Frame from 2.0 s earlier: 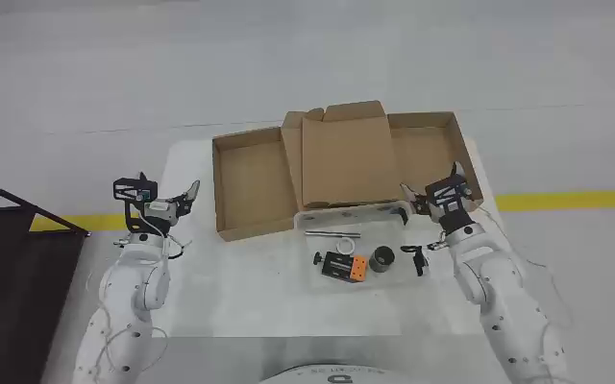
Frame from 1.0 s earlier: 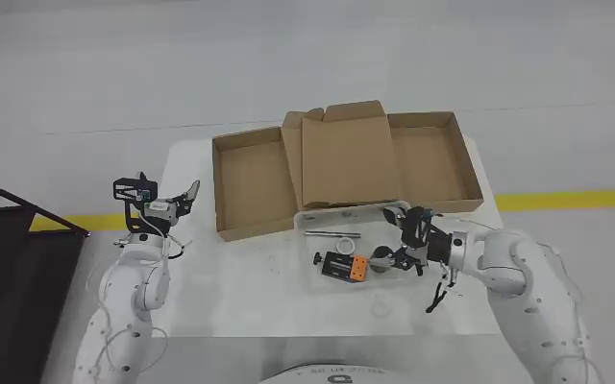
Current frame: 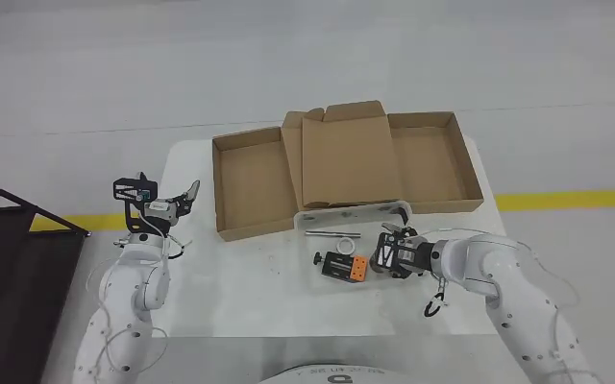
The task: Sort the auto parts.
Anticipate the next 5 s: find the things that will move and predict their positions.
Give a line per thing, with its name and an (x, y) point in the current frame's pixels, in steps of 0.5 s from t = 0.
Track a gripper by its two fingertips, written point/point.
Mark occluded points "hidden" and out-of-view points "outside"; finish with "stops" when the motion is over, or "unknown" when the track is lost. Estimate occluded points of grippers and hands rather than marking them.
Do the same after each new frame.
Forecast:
dark metal cylinder: (381, 259) (381, 260) (381, 261) (381, 262) (380, 261) (375, 256) (383, 230) (405, 190) (428, 161) (430, 165) (433, 164)
robot's right gripper: (377, 277)/(387, 225) (374, 269)/(386, 221) (378, 259)/(384, 230) (379, 263)/(384, 234) (376, 263)/(381, 236) (373, 250)/(374, 249) (377, 243)/(378, 242) (437, 163)/(437, 162) (431, 156)/(432, 155) (416, 159)/(440, 149) (413, 183)/(434, 152)

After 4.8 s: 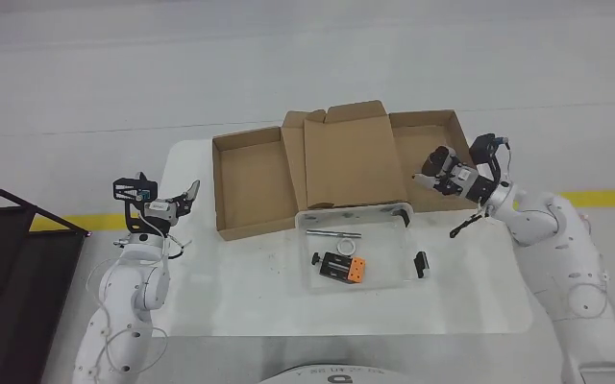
black and orange slide block: (340, 268) (340, 268) (340, 268) (340, 268) (340, 268) (340, 268) (340, 268) (340, 268) (339, 268) (342, 260) (346, 254)
white ring: (346, 247) (346, 247) (346, 247) (346, 247) (346, 247) (346, 247) (346, 247) (346, 247) (346, 247) (354, 242) (362, 237)
robot's left gripper: (137, 175)/(200, 182) (138, 175)/(201, 182) (204, 182)/(261, 213) (251, 182)/(299, 229) (323, 225)/(334, 292) (326, 215)/(340, 275) (329, 216)/(340, 276) (339, 221)/(345, 272) (339, 230)/(341, 281) (340, 220)/(346, 253) (341, 224)/(345, 272)

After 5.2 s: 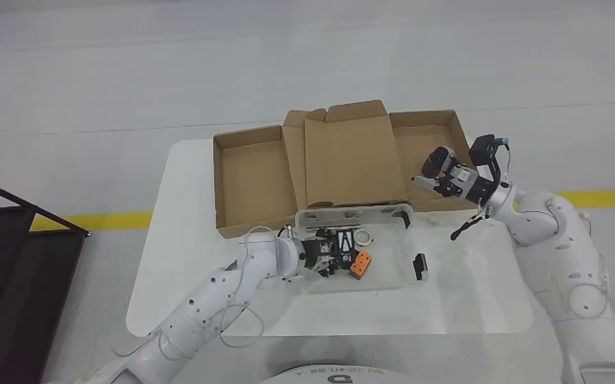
black and orange slide block: (347, 255) (343, 258) (343, 257) (349, 250) (352, 239) (335, 249) (327, 253) (327, 252) (330, 252) (342, 251) (308, 206)
robot's left gripper: (343, 224)/(348, 273) (340, 227)/(342, 274) (341, 234)/(342, 273) (346, 242)/(346, 259) (350, 233)/(352, 249) (341, 243)/(341, 244) (333, 211)/(343, 254) (335, 219)/(342, 244) (335, 223)/(339, 242) (347, 229)/(350, 239) (297, 170)/(304, 180)

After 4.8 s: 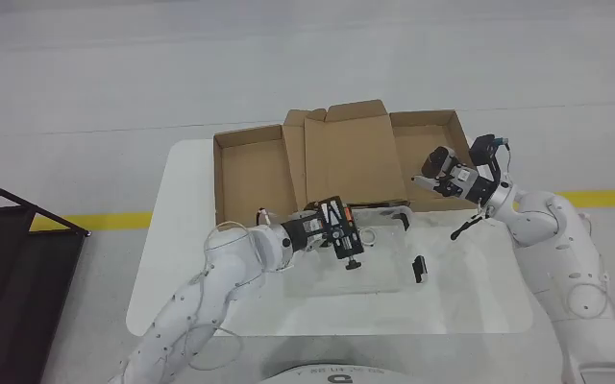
black and orange slide block: (345, 236) (253, 161) (262, 175) (267, 183) stops
silver metal rod: (332, 230) (332, 230) (332, 230) (332, 230) (332, 230) (332, 230) (332, 230) (332, 233) (335, 240) (334, 252) (333, 267)
robot's left gripper: (342, 206)/(346, 218) (235, 143)/(245, 149) (243, 155)/(254, 161) (225, 152)/(267, 177) (253, 148)/(294, 187) (280, 160)/(314, 209) (347, 220)/(352, 262) (344, 221)/(352, 250) (344, 225)/(351, 256) (342, 226)/(348, 250) (346, 232)/(349, 258)

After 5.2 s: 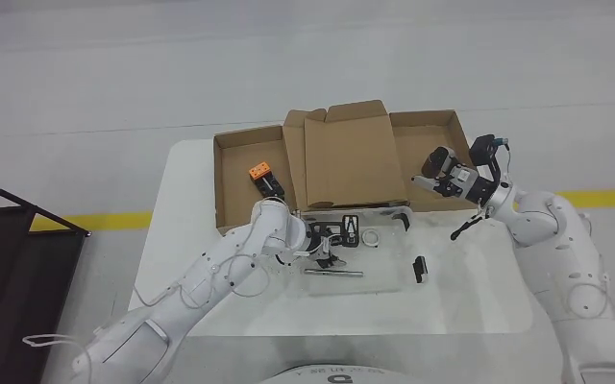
silver metal rod: (333, 273) (333, 277) (333, 268) (333, 259) (335, 251) (343, 238) (325, 212) (301, 199) (278, 186) (273, 183) (258, 189)
robot's left gripper: (345, 239)/(345, 266) (346, 238)/(343, 276) (344, 234)/(338, 284) (346, 252)/(344, 265) (345, 250)/(345, 251) (352, 240)/(352, 240) (325, 199)/(325, 200) (283, 171)/(284, 172) (281, 172)/(281, 173) (277, 167)/(279, 168) (261, 153)/(290, 170)

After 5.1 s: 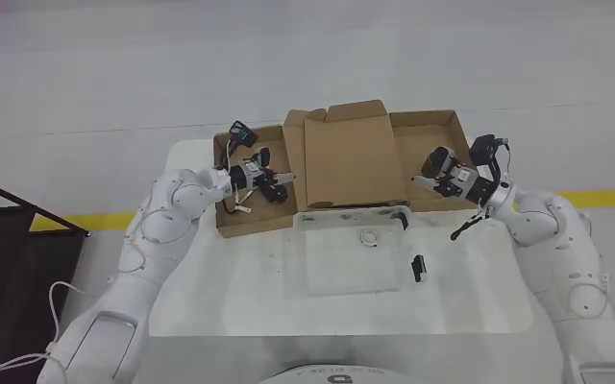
robot's right gripper: (413, 182)/(434, 152) (413, 182)/(434, 152) (386, 207)/(403, 161) (374, 254)/(383, 197) (365, 261)/(371, 229) (363, 248)/(379, 215) (358, 254)/(376, 219) (353, 265)/(367, 226) (354, 253)/(366, 225) (355, 249)/(366, 227) (357, 243)/(363, 230)

